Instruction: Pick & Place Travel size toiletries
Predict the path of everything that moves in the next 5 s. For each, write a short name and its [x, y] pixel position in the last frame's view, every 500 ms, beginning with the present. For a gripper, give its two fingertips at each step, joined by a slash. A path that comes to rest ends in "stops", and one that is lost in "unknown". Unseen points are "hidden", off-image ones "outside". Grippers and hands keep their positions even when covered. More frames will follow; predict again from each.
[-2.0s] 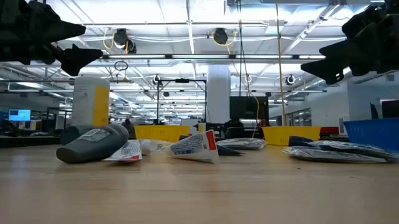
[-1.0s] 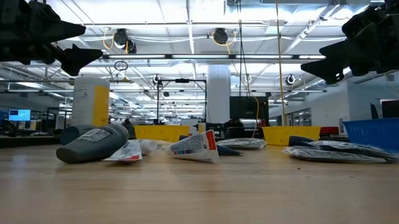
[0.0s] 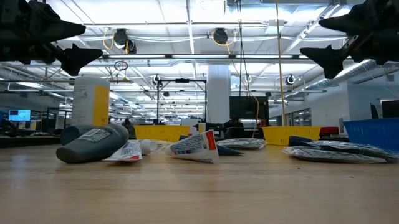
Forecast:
dark blue tube: [312, 143] [312, 143] [312, 143] [312, 143] [312, 143] [312, 143] [312, 143] [312, 143] [312, 143] [311, 141] [293, 130]
robot's left gripper: [104, 51]/[87, 29] [105, 50]/[89, 31] [105, 46]/[89, 30] [101, 39]/[78, 19] [106, 45]/[95, 32] [114, 31]/[112, 28] [112, 76]/[112, 76] stops
robot's right gripper: [321, 33]/[305, 56] [299, 71]/[304, 83] [302, 97]/[312, 107] [304, 74]/[304, 75] [300, 68]/[299, 68] [296, 65]/[295, 65] [290, 86]/[290, 86] [292, 98]/[288, 98] [297, 128]/[292, 125] [302, 140]/[299, 137] [278, 127]/[277, 127]

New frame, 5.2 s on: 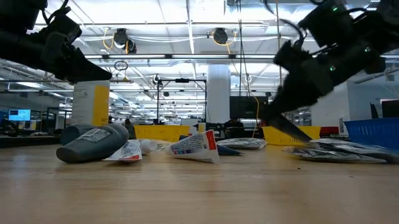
dark blue tube: [286, 126] [283, 109] [281, 92] [279, 75] [286, 98] [292, 121] [293, 125] [292, 136] stops
robot's left gripper: [113, 75]/[113, 75] [114, 74]/[114, 73] [114, 73]/[114, 73] [114, 73]/[114, 73] [115, 68]/[115, 67] [115, 68]/[115, 68] [115, 68]/[115, 68] [115, 68]/[115, 68] [115, 68]/[115, 68] [115, 74]/[115, 73] [116, 76]/[116, 76]
robot's right gripper: [259, 101]/[258, 103] [243, 37]/[246, 39] [245, 51]/[251, 47] [265, 68]/[268, 64] [281, 106]/[279, 101] [279, 119]/[277, 113] [277, 115]/[274, 108] [246, 81]/[244, 80] [236, 100]/[227, 102] [207, 133]/[205, 133] [210, 146]/[207, 144]

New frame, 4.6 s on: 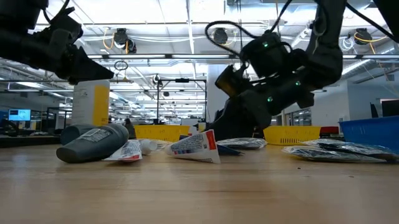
dark blue tube: [209, 146] [209, 146] [217, 141] [249, 126] [281, 111] [296, 112] [300, 121] [304, 124] [309, 127] [309, 127] [307, 129]
robot's right gripper: [207, 138]/[205, 139] [210, 147]/[208, 145] [217, 135]/[215, 135] [249, 85]/[247, 82] [287, 93]/[286, 89] [297, 115]/[294, 111] [295, 117]/[292, 113] [292, 116]/[289, 111] [292, 106]/[291, 101] [318, 110]/[315, 104] [314, 111]/[313, 110]

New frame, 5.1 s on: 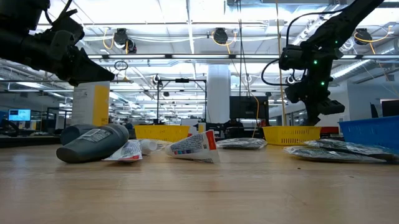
dark blue tube: [305, 130] [292, 132] [290, 135] stops
round black item in clear plastic bag: [161, 146] [161, 146] [161, 146] [161, 146] [161, 146] [161, 146] [161, 146] [161, 146] [165, 146] [173, 140] [180, 121]
robot's left gripper: [116, 76]/[116, 76] [116, 76]/[116, 76] [116, 76]/[116, 76] [116, 76]/[116, 76] [123, 70]/[123, 69] [132, 103]/[134, 105] [124, 128]/[134, 128] [119, 142]/[128, 141] [150, 152]/[157, 148] [172, 148]/[172, 148] [179, 92]/[179, 92]
robot's right gripper: [310, 110]/[310, 109] [296, 114]/[295, 113] [293, 111]/[290, 104] [251, 76]/[249, 80] [269, 75]/[264, 78] [258, 103]/[252, 103] [258, 114]/[251, 114] stops

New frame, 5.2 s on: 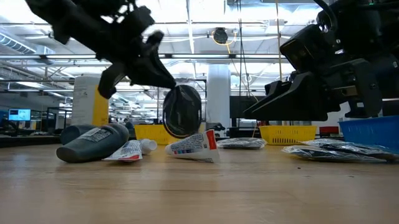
round black item in clear plastic bag: [182, 110] [170, 56] [84, 11] [33, 43] [2, 87] [1, 103] hidden hidden hidden [1, 96] hidden
robot's left gripper: [176, 84]/[175, 85] [160, 29]/[160, 29] outside outside outside outside outside outside outside outside outside
robot's right gripper: [258, 114]/[251, 114] [257, 114]/[251, 114] [253, 113]/[247, 112] [241, 115]/[238, 113] [235, 106]/[233, 104] [235, 106]/[233, 104] [235, 106]/[233, 104] [235, 106]/[233, 104] [235, 106]/[233, 105] [236, 109]/[234, 108] [237, 110]/[235, 109]

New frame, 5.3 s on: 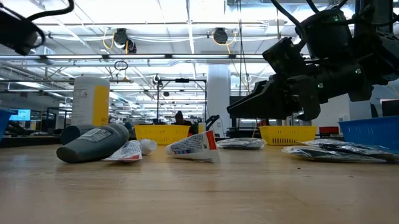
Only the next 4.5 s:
blue basket: [2, 124] [7, 126] [13, 128] [17, 130] [18, 132] [19, 133] [19, 133] [18, 133] [14, 133] [14, 133]
robot's left gripper: outside outside outside [26, 121]/[15, 126] [33, 101]/[22, 107] [114, 91]/[122, 86] [105, 110]/[122, 102] [86, 143]/[104, 140] [91, 145]/[103, 145] [97, 141]/[100, 146]

